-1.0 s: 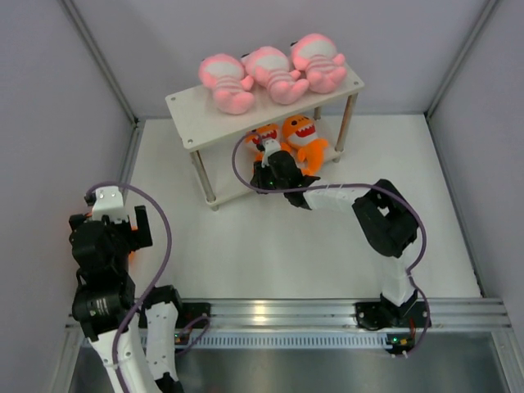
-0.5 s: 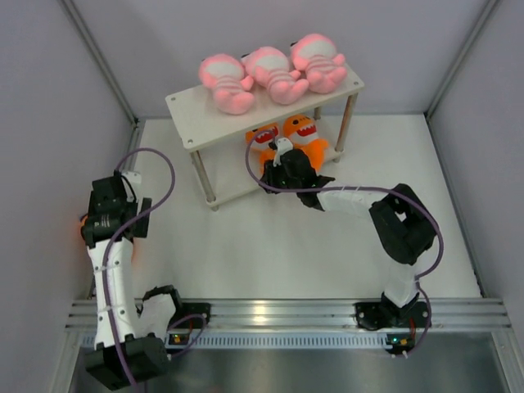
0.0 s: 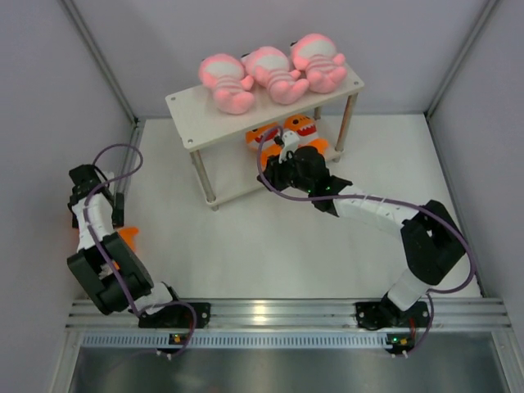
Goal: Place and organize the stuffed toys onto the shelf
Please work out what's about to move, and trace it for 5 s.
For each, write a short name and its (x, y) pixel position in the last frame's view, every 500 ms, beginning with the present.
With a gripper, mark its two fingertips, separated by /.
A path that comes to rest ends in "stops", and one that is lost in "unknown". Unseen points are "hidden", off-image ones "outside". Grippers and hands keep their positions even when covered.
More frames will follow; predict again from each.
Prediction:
orange shark plush: (107, 233) (105, 228) (121, 222) (140, 212) (152, 213) (159, 209) (210, 192) (264, 204) (235, 170) (231, 172) (229, 162)
robot's left gripper: (85, 227)/(114, 227) (105, 227)/(105, 227) (109, 213)/(109, 213) (128, 210)/(128, 210) (139, 211)/(139, 211) (150, 211)/(150, 211) (129, 217)/(168, 215) (127, 226)/(164, 223) stops
robot's right gripper: (258, 178)/(264, 175) (260, 185)/(267, 181) (239, 210)/(247, 201) (169, 242)/(187, 221) (166, 239)/(178, 227) (177, 228)/(177, 228) (230, 214)/(230, 214) (266, 221)/(266, 221) (240, 192)/(240, 192) (244, 194)/(245, 193) (243, 178)/(249, 177)

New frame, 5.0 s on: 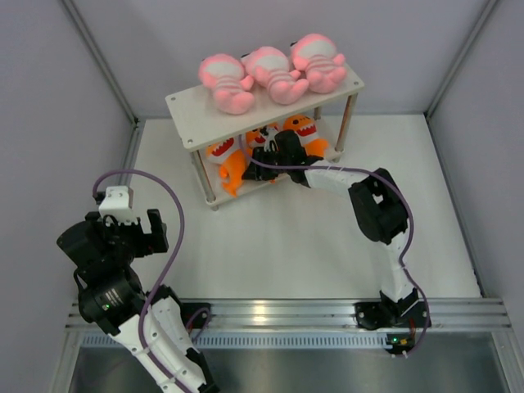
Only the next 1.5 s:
robot's left gripper: (127, 226)/(164, 224) (125, 228)/(162, 225) (115, 229)/(152, 225) (110, 231)/(143, 227)
robot's right gripper: (243, 178)/(249, 177) (253, 185)/(273, 182) (313, 194)/(338, 191) (391, 190)/(418, 206)

